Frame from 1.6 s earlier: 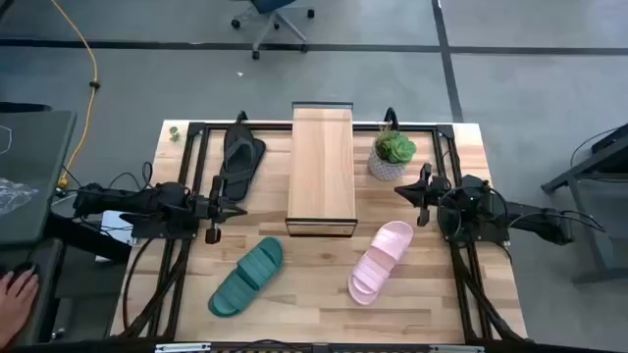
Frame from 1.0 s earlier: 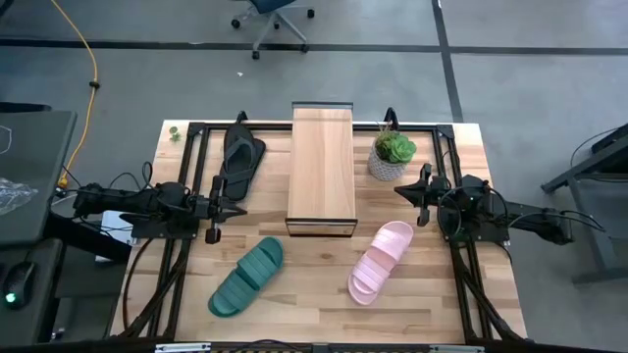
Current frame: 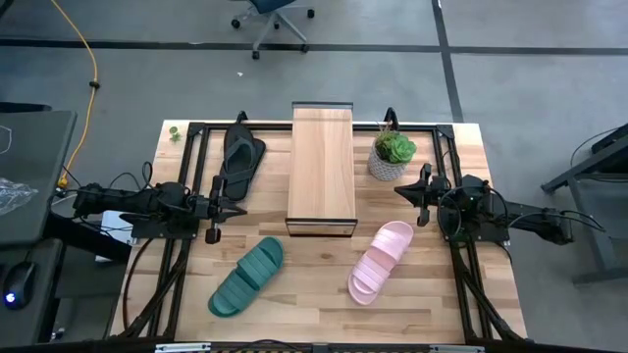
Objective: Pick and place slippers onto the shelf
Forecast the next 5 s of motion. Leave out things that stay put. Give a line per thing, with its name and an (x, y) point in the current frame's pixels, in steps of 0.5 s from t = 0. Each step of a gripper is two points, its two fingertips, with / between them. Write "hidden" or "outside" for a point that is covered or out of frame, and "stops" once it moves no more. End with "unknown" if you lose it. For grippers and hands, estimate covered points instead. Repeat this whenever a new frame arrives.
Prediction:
robot's right gripper: (394, 188)/(394, 188) (394, 188)/(394, 188) (394, 188)/(394, 188) (394, 188)/(394, 188) (395, 186)/(395, 186) (395, 183)/(395, 183) (406, 178)/(406, 178) (397, 181)/(397, 181) (393, 203)/(393, 203) (387, 232)/(387, 232) (397, 232)/(397, 232)

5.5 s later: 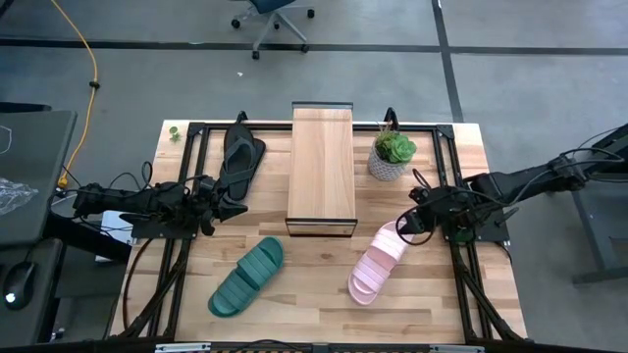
robot's right gripper: (399, 232)/(399, 232) (404, 239)/(404, 239) (398, 242)/(398, 242) (391, 241)/(391, 241) (395, 236)/(396, 234) (401, 221)/(405, 218) (402, 227)/(405, 225) (404, 233)/(408, 230) (400, 235)/(404, 232) (398, 236)/(402, 234) (393, 240)/(397, 238)

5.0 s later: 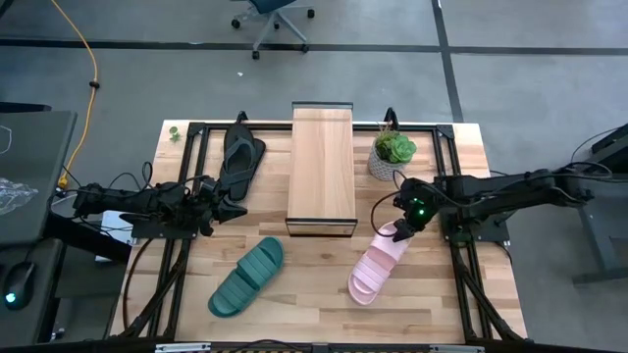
pink slipper: (381, 263) (380, 263) (380, 264) (381, 263) (385, 261) (387, 257) (389, 253) (386, 246) (387, 236) (381, 217) (372, 202)
robot's right gripper: (393, 240)/(397, 238) (390, 244)/(393, 242) (393, 246)/(394, 245) (393, 245)/(393, 245) (399, 244)/(399, 244) (403, 235)/(403, 235) (403, 236)/(403, 236) (401, 230)/(401, 230) (406, 219)/(406, 219) (406, 204)/(406, 204) (400, 190)/(400, 190)

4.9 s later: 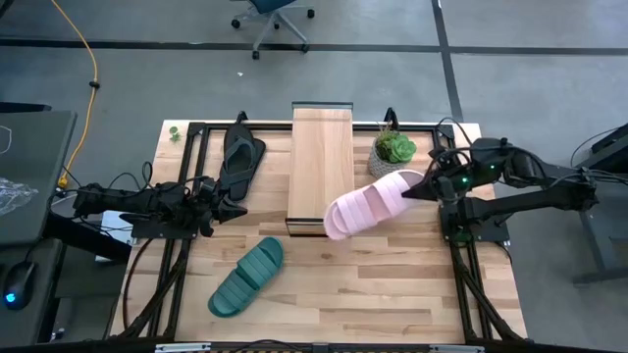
pink slipper: (375, 204) (361, 193) (350, 181) (340, 168) (331, 153) (327, 148) (322, 153) (323, 136) (324, 122) (325, 124) (329, 119)
robot's right gripper: (402, 193)/(402, 193) (389, 183)/(389, 183) (379, 171)/(379, 171) (366, 162)/(366, 162) (356, 149)/(356, 149) (348, 142)/(348, 142) (341, 144)/(341, 144) (343, 131)/(343, 131) (346, 116)/(346, 116) stops

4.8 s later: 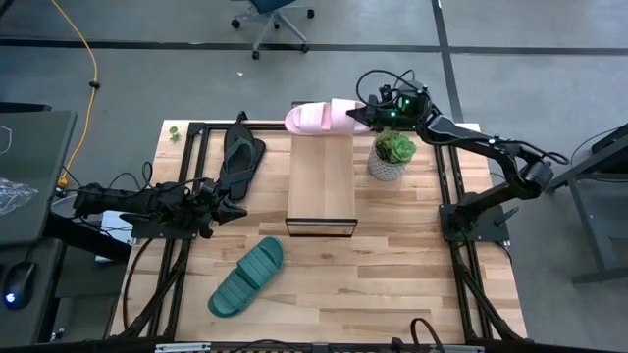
robot's left gripper: (247, 214)/(247, 214) (247, 214)/(247, 214) (247, 214)/(247, 214) (247, 214)/(247, 214) (247, 214)/(247, 214) (247, 214)/(247, 214) (247, 214)/(247, 214) (247, 214)/(247, 214) (248, 206)/(248, 206) (248, 183)/(248, 183) (254, 170)/(254, 170)

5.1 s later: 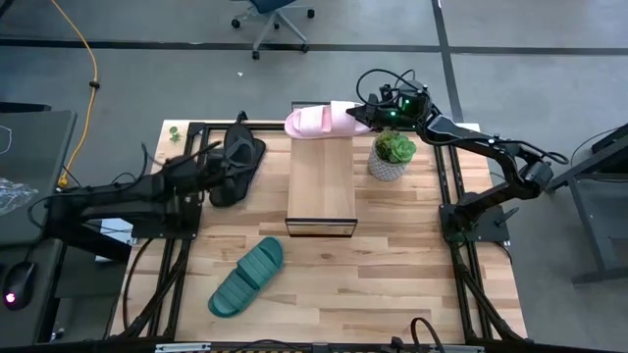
robot's left gripper: (258, 167)/(258, 167) (274, 138)/(274, 138) (282, 127)/(282, 128) (283, 124)/(286, 126) (285, 125)/(287, 126) (282, 122)/(284, 123) (279, 122)/(281, 124) (282, 125)/(284, 127) (282, 125)/(284, 126) (287, 119)/(289, 121) (288, 121)/(289, 121)

